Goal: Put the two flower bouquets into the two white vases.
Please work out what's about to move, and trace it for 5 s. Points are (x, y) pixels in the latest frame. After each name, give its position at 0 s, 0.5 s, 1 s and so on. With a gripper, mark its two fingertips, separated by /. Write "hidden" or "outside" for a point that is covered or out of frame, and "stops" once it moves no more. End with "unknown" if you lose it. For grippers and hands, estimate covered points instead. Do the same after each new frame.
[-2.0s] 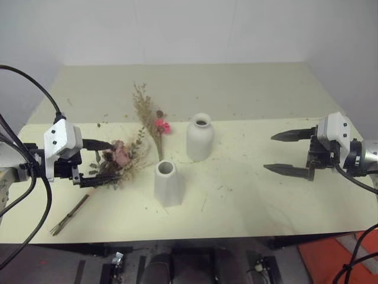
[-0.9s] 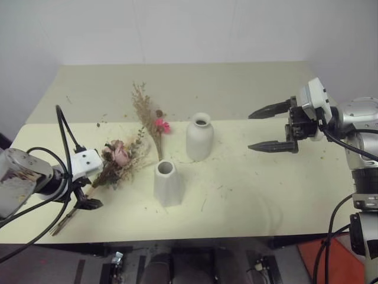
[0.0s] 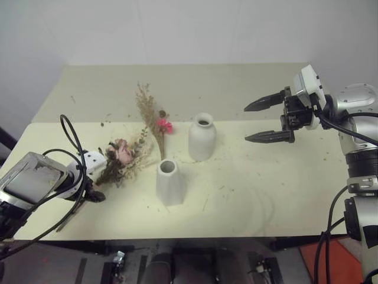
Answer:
pale pink rose bouquet: (115, 169) (107, 149) (94, 46) (151, 9) (200, 15) (220, 21) (220, 24) (219, 17) (214, 22) (214, 27) (212, 39)
left gripper: (89, 179)/(105, 198) (89, 168)/(91, 172) (88, 89)/(90, 92) (158, 23)/(160, 25) (204, 35)/(207, 37) (223, 48)/(225, 50) (223, 57)/(225, 59) (224, 40)/(226, 41) (216, 53)/(218, 56) (215, 63)/(218, 65) (208, 80)/(211, 83)
right gripper: (244, 110)/(245, 138) (245, 109)/(246, 138) (240, 111)/(241, 139) (239, 112)/(238, 138) (259, 106)/(255, 129) (268, 108)/(261, 131) (270, 106)/(262, 130) (270, 109)/(262, 132) (269, 108)/(261, 131) stops

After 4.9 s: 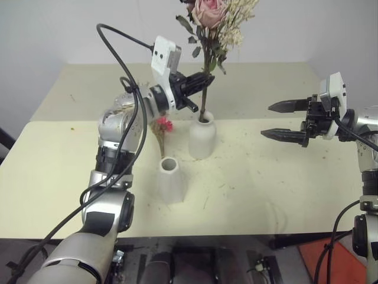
pale pink rose bouquet: (213, 37) (211, 48) (210, 60) (209, 69) stops
bright pink daisy bouquet: (155, 120) (155, 120) (155, 120) (155, 120) (151, 119) (130, 67) (148, 35) (161, 42) (187, 58) (189, 70) (179, 88)
left gripper: (213, 75)/(214, 78) (190, 99)/(198, 103) (167, 122)/(181, 128) (152, 143)/(167, 149) (150, 135)/(154, 137) (138, 102)/(141, 104) (164, 77)/(166, 80) (176, 90)/(179, 92) (194, 107)/(196, 110) (193, 119)/(196, 124) (186, 127)/(191, 141)
right gripper: (268, 108)/(260, 133) (262, 105)/(257, 131) (257, 102)/(253, 130) (252, 100)/(250, 129) (253, 103)/(251, 133) (256, 111)/(254, 140) (260, 117)/(262, 148) (258, 126)/(265, 158) stops

